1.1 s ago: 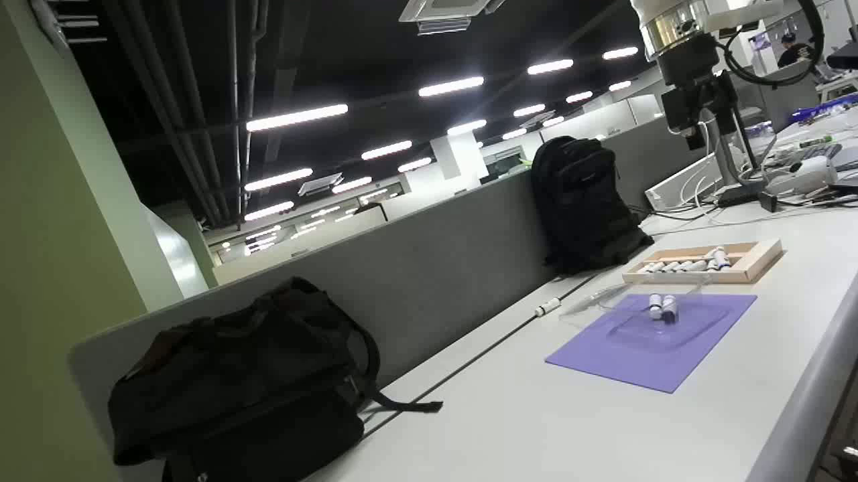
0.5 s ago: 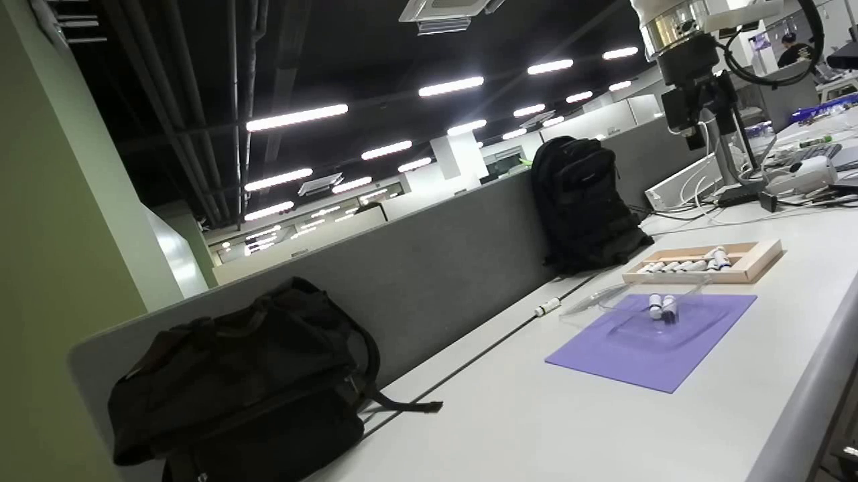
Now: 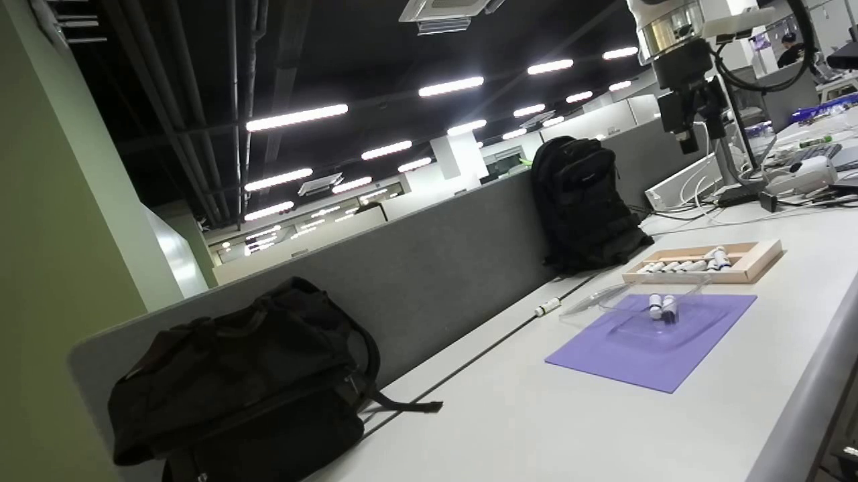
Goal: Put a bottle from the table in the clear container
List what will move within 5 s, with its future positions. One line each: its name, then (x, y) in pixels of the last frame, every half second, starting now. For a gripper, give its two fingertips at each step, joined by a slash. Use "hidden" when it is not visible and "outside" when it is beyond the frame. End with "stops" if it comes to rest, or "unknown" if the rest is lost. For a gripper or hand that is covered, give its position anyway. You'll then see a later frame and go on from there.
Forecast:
gripper: (717, 137)/(693, 150) (664, 182)/(658, 193) (624, 207)/(621, 221) (624, 206)/(620, 221) (602, 204)/(610, 217) (590, 209)/(601, 222) (589, 208)/(600, 221) (561, 224)/(576, 234) (543, 251)/(562, 256) (534, 270)/(552, 276) (535, 273)/(553, 278)

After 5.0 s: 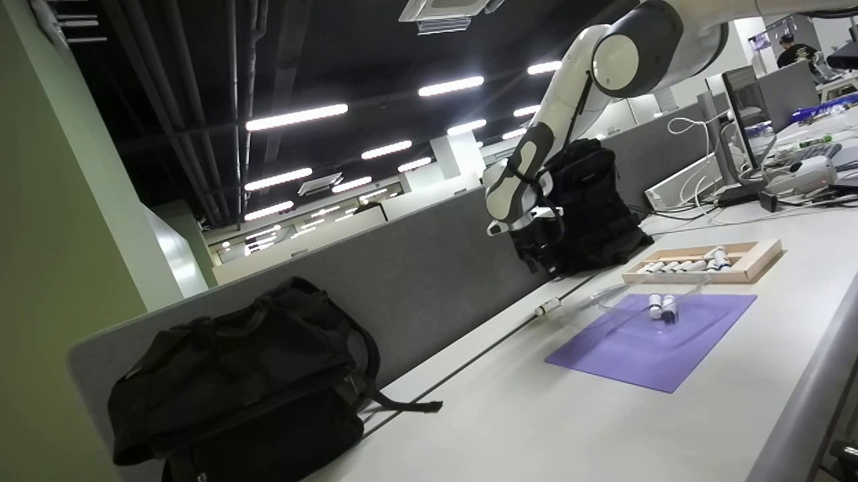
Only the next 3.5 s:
small white bottle: (547, 308) (547, 308) (546, 307) (548, 298) (551, 282) (560, 273) (588, 277) (614, 271)
gripper: (535, 273)/(553, 278) (533, 293)/(553, 300) (532, 306)/(544, 310) (541, 306)/(547, 308) (540, 282)/(545, 282) (549, 279)/(554, 276) (582, 285)/(587, 277) (607, 281)/(611, 271)

